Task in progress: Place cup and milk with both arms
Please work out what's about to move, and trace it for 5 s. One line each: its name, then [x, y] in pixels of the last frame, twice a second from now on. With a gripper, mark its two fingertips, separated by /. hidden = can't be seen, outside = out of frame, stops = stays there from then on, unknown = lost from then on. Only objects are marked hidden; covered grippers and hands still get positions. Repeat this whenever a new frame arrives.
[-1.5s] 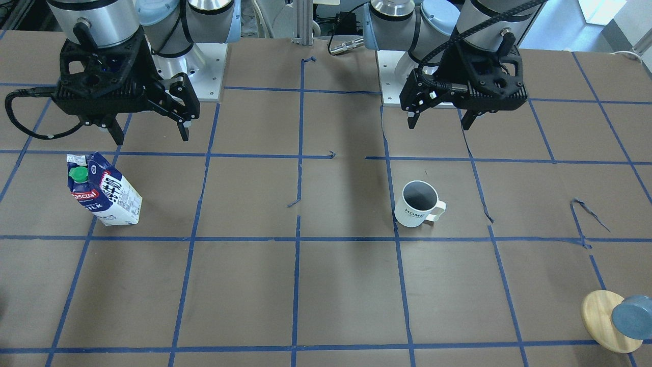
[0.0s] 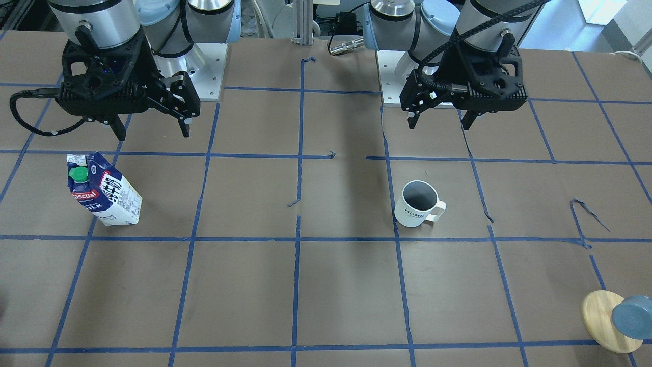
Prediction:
white mug: [419, 204] [419, 204] [419, 204] [419, 204] [419, 204] [419, 204] [419, 204] [419, 204] [419, 204] [416, 203] [399, 199]
robot's left gripper: [462, 127]/[413, 126] [462, 127]/[413, 126] [462, 127]/[413, 126] [462, 127]/[413, 126] [462, 127]/[413, 126] [456, 132]/[409, 131] [438, 160]/[396, 159] [423, 182]/[386, 182] [417, 193]/[382, 192] [407, 198]/[388, 197] [400, 200]/[398, 200]
robot's right gripper: [184, 133]/[127, 136] [184, 133]/[127, 136] [184, 133]/[127, 137] [184, 133]/[127, 137] [184, 134]/[127, 137] [169, 141]/[111, 145] [96, 172]/[43, 179] [94, 185]/[46, 191] [104, 182]/[59, 188] [105, 181]/[62, 187] [104, 182]/[69, 186]

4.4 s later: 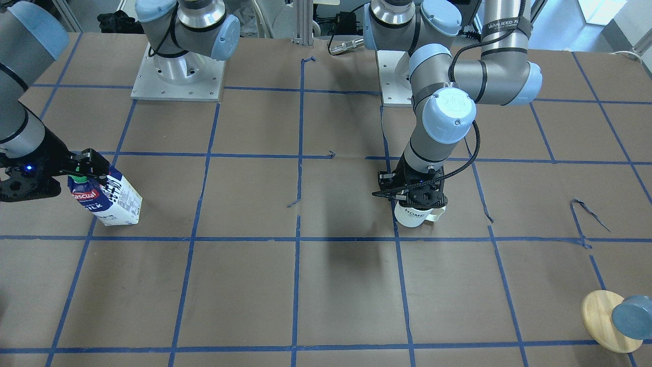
white mug: [419, 204] [401, 200] [384, 196] [350, 181] [309, 159] stops
blue and white milk carton: [105, 191] [105, 191] [105, 191] [102, 192] [98, 195] [102, 194] [171, 175] [235, 157] [253, 151] [269, 147] [269, 147]
robot's left gripper: [409, 198]/[386, 197] [399, 199]/[398, 199] [390, 196]/[389, 196] [324, 173]/[323, 173] [289, 151]/[288, 151] [297, 147]/[278, 146] [336, 140]/[297, 139] [393, 128]/[350, 123] [443, 128]/[396, 122] [460, 131]/[411, 127] [460, 129]/[411, 127]
robot's right gripper: [105, 181]/[61, 187] [105, 181]/[67, 186] [102, 183]/[73, 187] [97, 184]/[76, 187] [91, 184]/[76, 186] [94, 184]/[80, 186] [186, 179]/[172, 180] [236, 145]/[225, 146] [262, 137]/[251, 138] [271, 138]/[261, 140] [272, 138]/[261, 139]

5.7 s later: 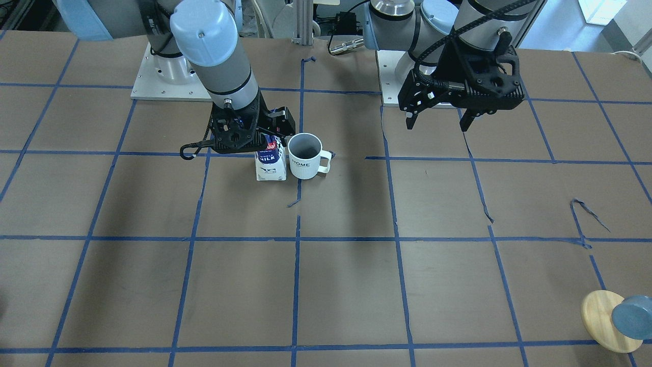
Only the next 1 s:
robot's right gripper: [281, 142]/[243, 146] [251, 144]/[200, 150] [209, 153]/[154, 159]

